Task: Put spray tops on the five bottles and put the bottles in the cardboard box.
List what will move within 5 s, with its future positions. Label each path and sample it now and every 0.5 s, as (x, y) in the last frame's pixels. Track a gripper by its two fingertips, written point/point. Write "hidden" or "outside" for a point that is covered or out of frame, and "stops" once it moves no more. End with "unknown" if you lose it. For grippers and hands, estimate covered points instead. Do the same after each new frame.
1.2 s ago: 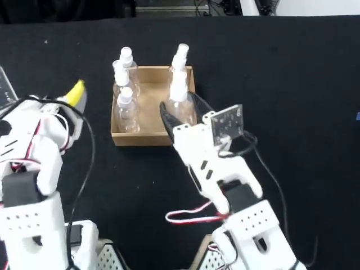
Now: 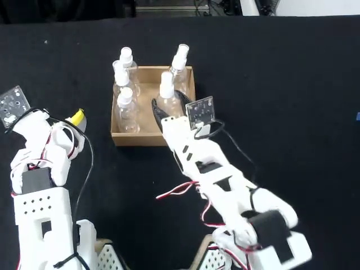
clear spray bottle with white top: (169, 102) (177, 102) (177, 102) (177, 105) (179, 103) (180, 103) (181, 106) (182, 110) stops
right gripper: (154, 99)/(175, 91) (162, 100)/(183, 92) (161, 100)/(183, 92) (162, 102)/(182, 95) (165, 101)/(188, 93) (166, 101)/(189, 93) (165, 101)/(195, 92) (167, 100)/(205, 91) (168, 98)/(206, 89) (168, 94)/(207, 85) (176, 85)/(218, 74)

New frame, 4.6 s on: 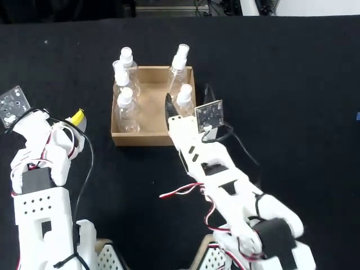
left gripper: (84, 114)/(82, 109) (82, 120)/(79, 114) (76, 146)/(73, 140) (76, 173)/(73, 168) (79, 185)/(76, 181) (83, 186)/(81, 182) (95, 186)/(93, 181) stops
right gripper: (168, 93)/(207, 84) (178, 83)/(219, 73) (218, 103)/(237, 98) (235, 143)/(240, 141) (229, 174)/(233, 173) (228, 182)/(232, 181) (225, 183)/(230, 182) stops

